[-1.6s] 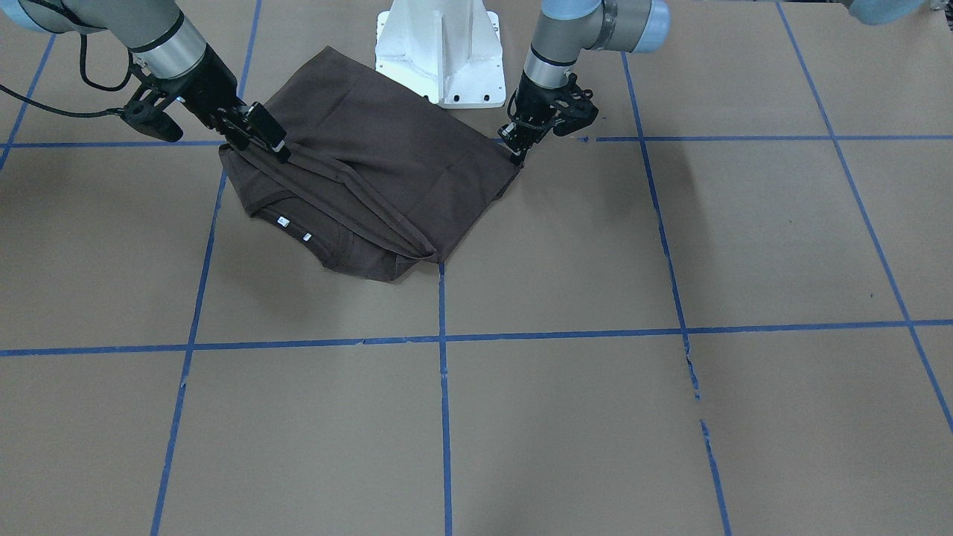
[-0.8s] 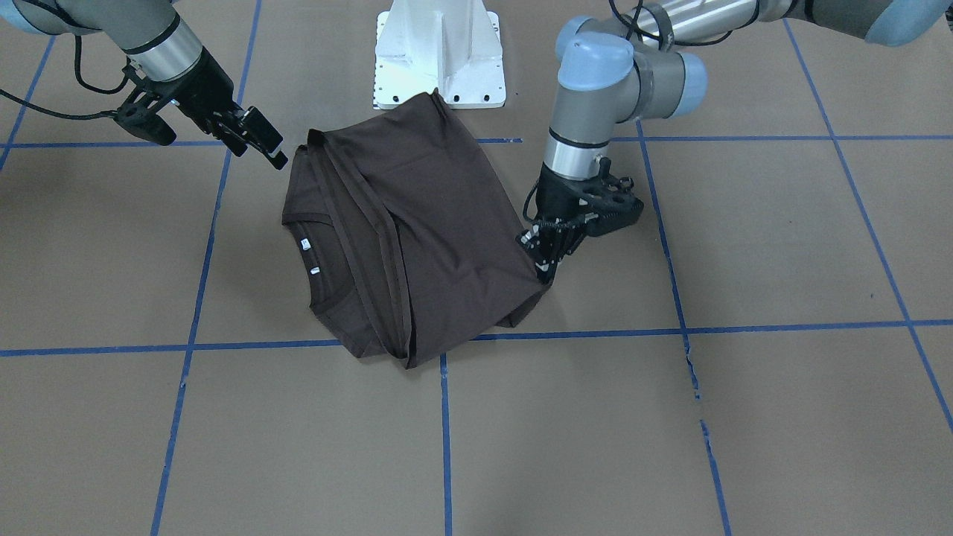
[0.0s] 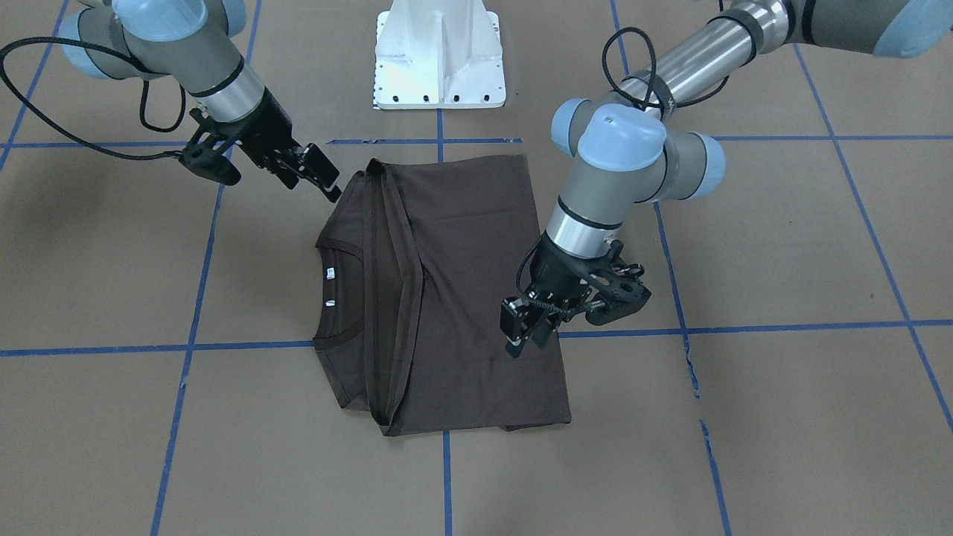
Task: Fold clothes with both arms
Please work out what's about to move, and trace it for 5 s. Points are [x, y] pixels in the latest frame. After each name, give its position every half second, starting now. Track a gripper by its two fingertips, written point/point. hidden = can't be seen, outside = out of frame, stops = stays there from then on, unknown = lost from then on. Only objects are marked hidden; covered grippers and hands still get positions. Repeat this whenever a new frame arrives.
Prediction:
robot's left gripper: [537, 351]/[513, 360] [554, 307]/[530, 313] [556, 304]/[533, 310] [552, 301]/[529, 307] stops
robot's right gripper: [335, 198]/[296, 187] [384, 199]/[338, 193] [401, 191]/[351, 197] [410, 193]/[376, 199] [401, 196]/[387, 198] [392, 197]/[392, 197] [354, 186]/[354, 186] [359, 176]/[359, 176] [379, 181]/[355, 180] [385, 190]/[356, 177] [379, 187]/[353, 171]

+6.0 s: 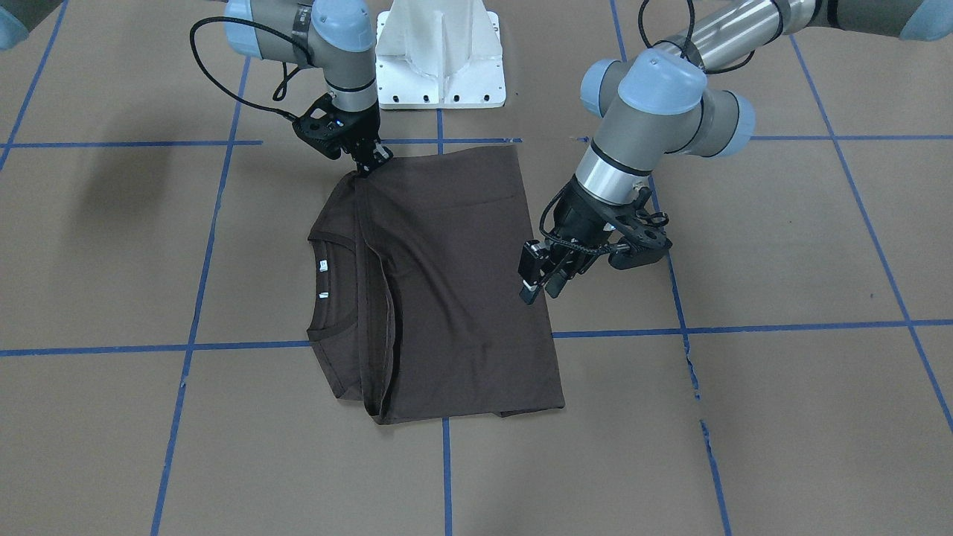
dark brown T-shirt: [436, 283] [437, 283] [436, 279] [433, 272] [432, 270] [432, 270] [433, 262] [435, 246] [436, 231] [439, 238] [441, 253]
robot's left gripper: [549, 297]/[525, 303] [548, 295]/[524, 300] [536, 230]/[516, 235] [521, 173]/[504, 180] [514, 147]/[496, 156] [519, 144]/[500, 153] [515, 145]/[503, 151] [502, 136]/[502, 137] [502, 85]/[501, 85] [505, 134]/[504, 134] [532, 207]/[531, 208]
robot's right gripper: [366, 176]/[365, 175] [371, 169]/[370, 168] [375, 158]/[374, 157] [371, 145]/[369, 144] [369, 145]/[367, 144] [370, 145]/[368, 144] [369, 146]/[368, 145] [369, 145]/[368, 144] [366, 119]/[365, 118] [360, 165]/[359, 164] [375, 241]/[374, 240]

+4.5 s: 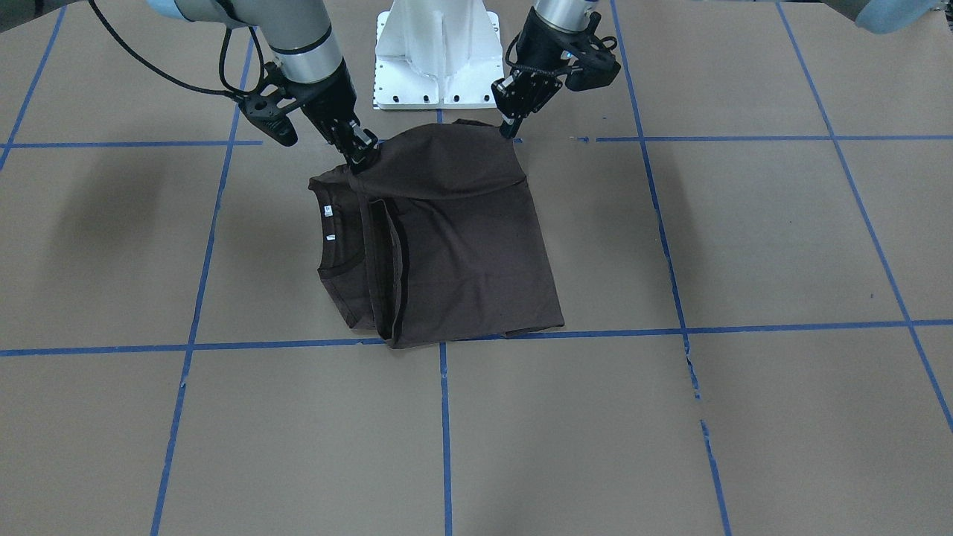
dark brown T-shirt: [439, 238] [441, 254] [442, 270] [444, 286] stops
robot's left gripper: [506, 140]/[505, 140] [533, 211]/[532, 211] [547, 257]/[546, 257] [577, 327]/[562, 330] [562, 301]/[535, 305] [585, 281]/[584, 281] [738, 271]/[734, 270] [943, 268]/[873, 258] outside/[936, 224] outside/[939, 181] outside/[937, 175]
robot's right gripper: [360, 170]/[359, 169] [376, 246]/[375, 245] [393, 298]/[392, 297] [421, 369]/[399, 350] [407, 377]/[368, 341] [299, 366]/[259, 337] [106, 346]/[55, 333] outside outside outside outside

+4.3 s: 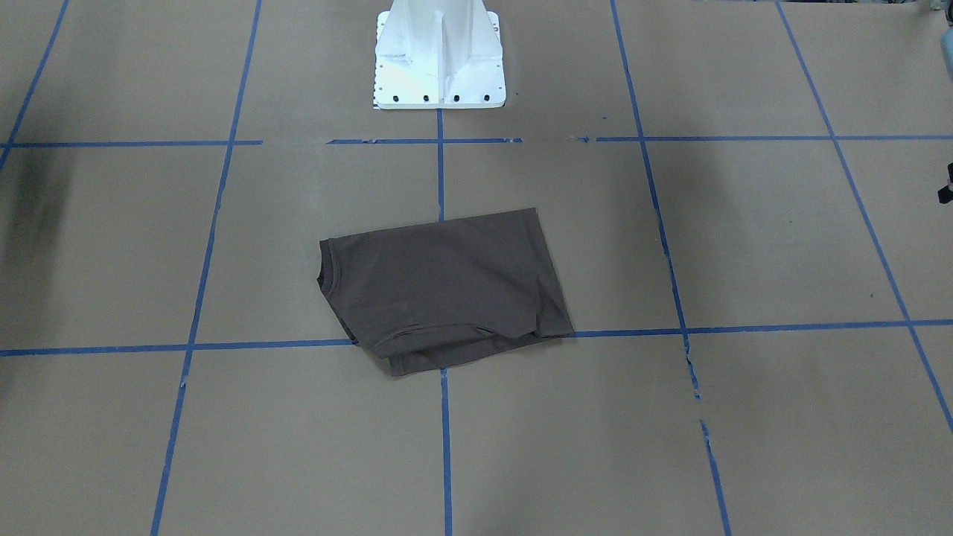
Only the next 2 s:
robot's left gripper: outside/[940, 200] outside/[936, 176] stops

